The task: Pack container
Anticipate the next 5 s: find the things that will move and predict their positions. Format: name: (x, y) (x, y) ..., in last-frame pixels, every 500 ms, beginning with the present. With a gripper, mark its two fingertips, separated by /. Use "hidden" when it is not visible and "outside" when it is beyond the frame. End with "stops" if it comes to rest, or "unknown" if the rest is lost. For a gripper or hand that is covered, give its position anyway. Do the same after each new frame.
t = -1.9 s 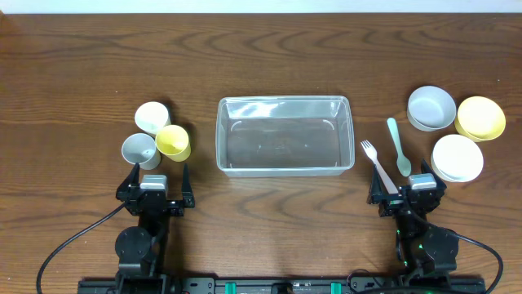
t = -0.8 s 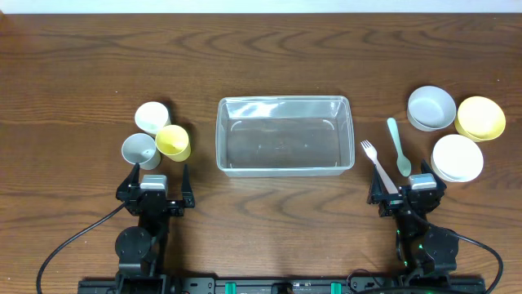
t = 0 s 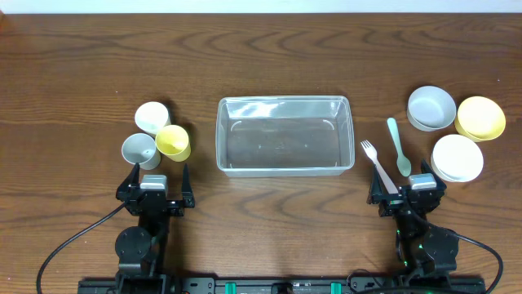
yellow cup: (173, 143) (173, 143) (173, 143) (173, 143) (173, 143) (175, 147) (179, 149) hidden (241, 120) stops
robot's left gripper: (140, 166)/(184, 166) (133, 164)/(177, 161) (129, 132)/(177, 127) (154, 133)/(196, 128) (171, 150)/(206, 147) (189, 152)/(191, 152) (202, 139)/(203, 139) (250, 112)/(251, 112) (252, 128)/(253, 128) (249, 124)/(257, 127) (238, 118)/(251, 123)
robot's right gripper: (374, 165)/(420, 161) (372, 165)/(416, 163) (376, 142)/(421, 145) (368, 144)/(410, 147) (368, 148)/(410, 152) stops

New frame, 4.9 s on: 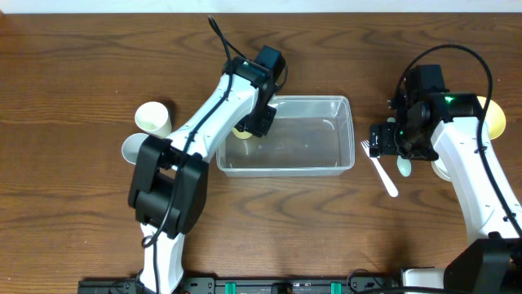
white cup: (153, 119) (153, 120) (153, 120) (153, 121) hidden hidden (264, 126) (264, 124) (265, 122) stops
robot's left gripper: (242, 125)/(255, 130) (156, 71)/(186, 73) (151, 114)/(173, 109) (167, 119)/(168, 119) (176, 108)/(177, 108) (257, 105)/(258, 106) (276, 126)/(277, 126) (281, 123)/(282, 124) (278, 121)/(279, 122) (270, 125)/(279, 131) (255, 115)/(272, 127)

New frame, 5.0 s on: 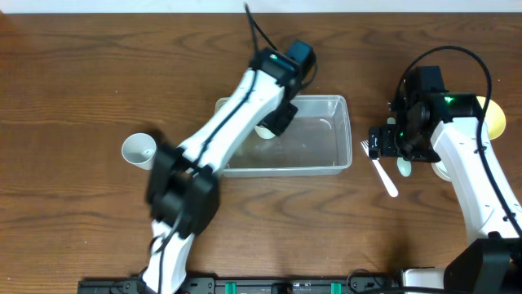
grey cup: (141, 151) (141, 151) (142, 152) (143, 154) (143, 160) hidden hidden (233, 149) stops
robot's left gripper: (255, 115)/(272, 127) (137, 94)/(168, 93) (143, 150)/(167, 144) (152, 159)/(165, 156) (158, 157)/(159, 157) (175, 126)/(176, 126) (236, 141)/(237, 141) (248, 155)/(249, 155) (245, 158)/(246, 158) (237, 157)/(246, 161) (182, 107)/(200, 110)
robot's right gripper: (371, 152)/(412, 155) (371, 152)/(412, 155) (370, 152)/(412, 155) (371, 153)/(412, 156) (371, 153)/(412, 156) (371, 153)/(412, 156) (371, 153)/(412, 155) (371, 153)/(412, 156) (371, 154)/(413, 156) (370, 154)/(413, 157) (372, 140)/(415, 143)

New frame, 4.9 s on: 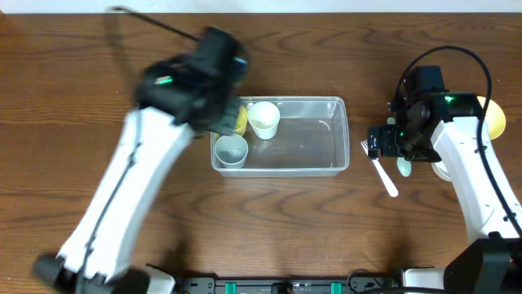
grey bowl: hidden hidden (431, 109) (431, 112) (431, 115) (429, 102) (426, 79) hidden (320, 124) (318, 127) (317, 129)
robot's left gripper: (210, 114)/(227, 119) (134, 106)/(152, 102) (147, 126)/(167, 122) (143, 128)/(172, 122) stops
robot's right gripper: (370, 152)/(413, 154) (417, 67)/(467, 75) (393, 109)/(432, 113) (397, 117)/(419, 120) (405, 116)/(411, 117) (408, 114)/(408, 114) (361, 70)/(361, 70) (298, 124)/(298, 124) (301, 136)/(301, 136) (296, 140)/(311, 131) (362, 69)/(396, 66)

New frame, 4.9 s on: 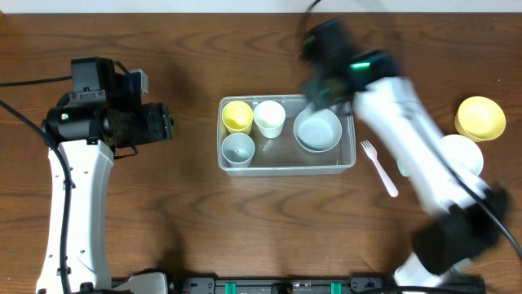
white bowl: (457, 158) (457, 158) (456, 160) (452, 168) (440, 133) (379, 121) (321, 120) (319, 125) stops
robot's right gripper: (321, 85)/(350, 76) (442, 115)/(473, 131) (417, 153)/(443, 168) (425, 159)/(430, 163) (420, 129)/(420, 129) (326, 100)/(327, 100) (302, 124)/(303, 124) (293, 130)/(316, 117) (375, 64)/(412, 64) (450, 91)/(484, 103) (443, 113)/(470, 124)

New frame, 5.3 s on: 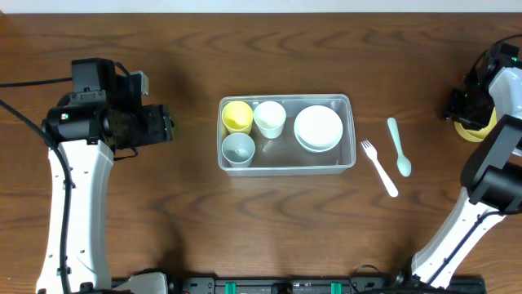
yellow bowl: (478, 120) (475, 130) (419, 122) (362, 115) (324, 117) (318, 127) stops
robot's right gripper: (445, 119)/(461, 126) (455, 121)/(455, 121) (423, 72)/(423, 72) (312, 99)/(312, 99) (297, 131)/(313, 122) (301, 125)/(321, 114) (416, 81)/(462, 85) (392, 149)/(434, 153) (388, 158)/(427, 162) (387, 168)/(424, 173) (391, 164)/(420, 168)

